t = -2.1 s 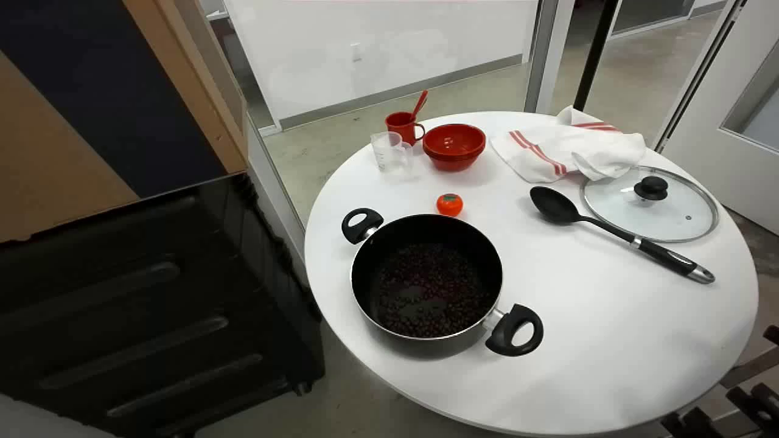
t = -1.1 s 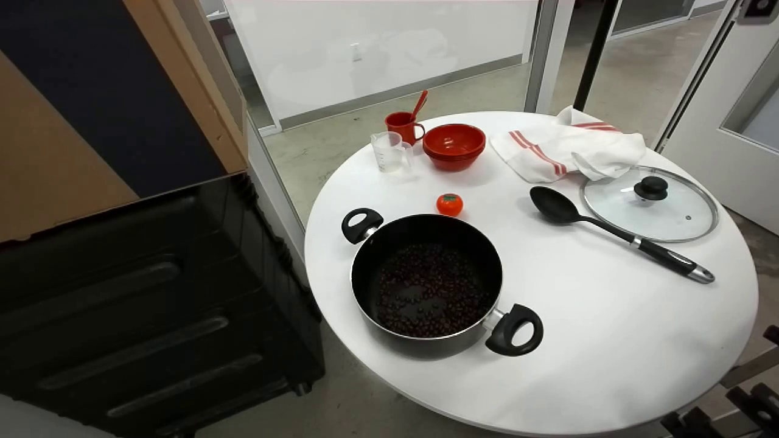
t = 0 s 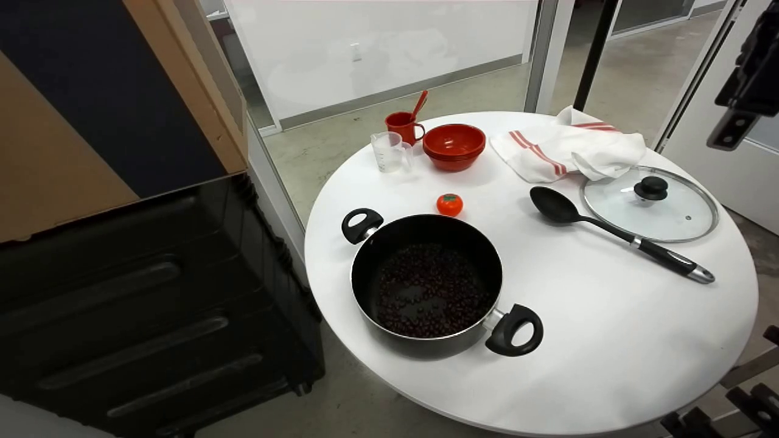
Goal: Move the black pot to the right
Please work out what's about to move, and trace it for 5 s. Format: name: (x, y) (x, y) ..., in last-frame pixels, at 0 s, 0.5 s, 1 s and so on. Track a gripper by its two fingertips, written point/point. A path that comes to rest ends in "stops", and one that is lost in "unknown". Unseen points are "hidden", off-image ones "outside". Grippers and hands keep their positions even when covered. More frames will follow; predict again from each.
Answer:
gripper: (726, 103)/(718, 144) (667, 147)/(656, 190) (580, 173)/(566, 214) (544, 173)/(518, 204) (523, 193)/(489, 221) (512, 207)/(477, 233) (549, 222)/(515, 249) (533, 220)/(498, 247) (509, 177)/(470, 203) (510, 193)/(471, 220) (524, 224)/(487, 252)

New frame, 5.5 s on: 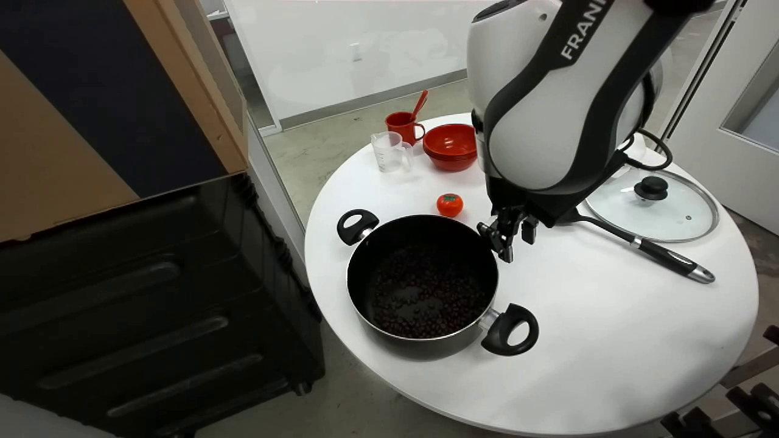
black pot with two handles: (425, 285) (424, 285) (424, 285) (424, 285) (424, 285) (424, 285) (424, 285) (424, 285) (439, 288) (465, 264) (492, 228)
gripper: (528, 241)/(506, 260) (524, 246)/(507, 262) (515, 210)/(477, 243) (508, 218)/(470, 250) (511, 230)/(476, 262) (519, 226)/(483, 255) (525, 241)/(484, 266) (523, 256)/(490, 270) (505, 265)/(499, 267) (522, 233)/(521, 233) (559, 193)/(558, 193)

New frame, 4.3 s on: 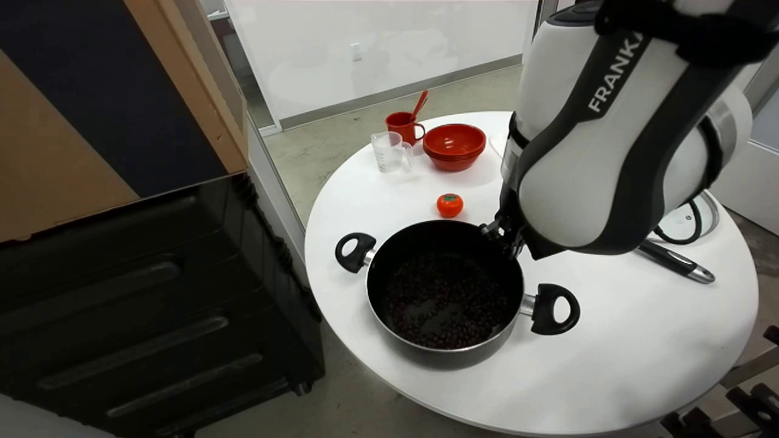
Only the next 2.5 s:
black pot with two handles: (448, 292) (486, 233) (498, 226) (508, 223) (519, 220) (519, 220)
gripper: (509, 256)/(507, 256) (546, 204)/(544, 205) (564, 191)/(563, 191) (582, 191)/(576, 192) (601, 178)/(568, 182) (580, 141)/(532, 152)

